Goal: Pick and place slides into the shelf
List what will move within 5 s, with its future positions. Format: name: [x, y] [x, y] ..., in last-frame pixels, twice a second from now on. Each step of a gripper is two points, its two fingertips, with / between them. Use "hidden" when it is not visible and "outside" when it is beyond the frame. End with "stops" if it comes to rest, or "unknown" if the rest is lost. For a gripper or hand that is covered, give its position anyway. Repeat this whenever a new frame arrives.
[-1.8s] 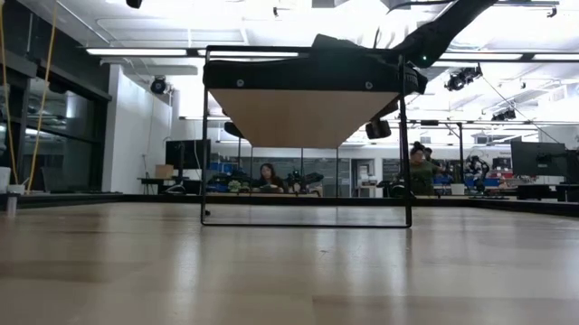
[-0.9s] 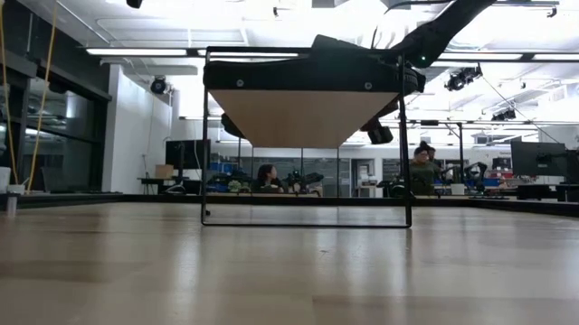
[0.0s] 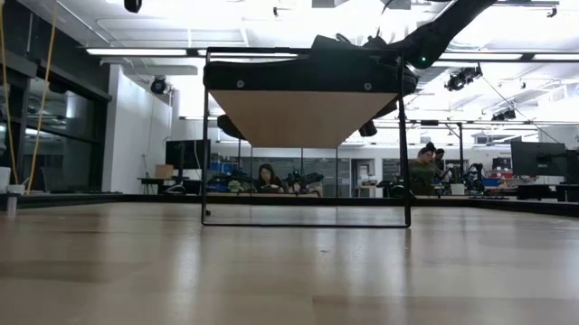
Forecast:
robot's right gripper: [314, 102]/[322, 122] [304, 84]/[310, 104] [301, 43]/[300, 63] [296, 40]/[295, 61] [303, 6]/[300, 29] outside outside outside outside outside outside

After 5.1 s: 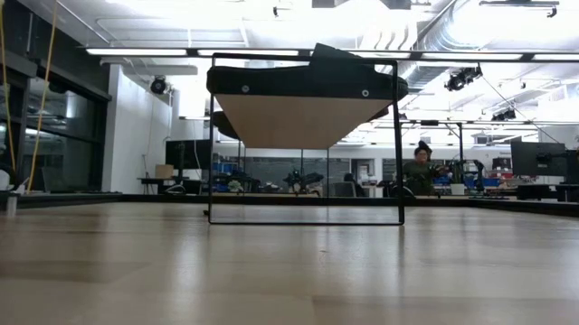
robot's left gripper: outside outside outside outside [148, 14]/outside [148, 34]/outside [149, 50]/[127, 15] [142, 82]/[115, 55] [139, 80]/[108, 54] stops
robot's right gripper: outside outside outside outside outside outside [441, 27]/[431, 51] [446, 82]/[433, 98] [456, 123]/[442, 133] [473, 162]/[458, 168] [474, 164]/[459, 169]

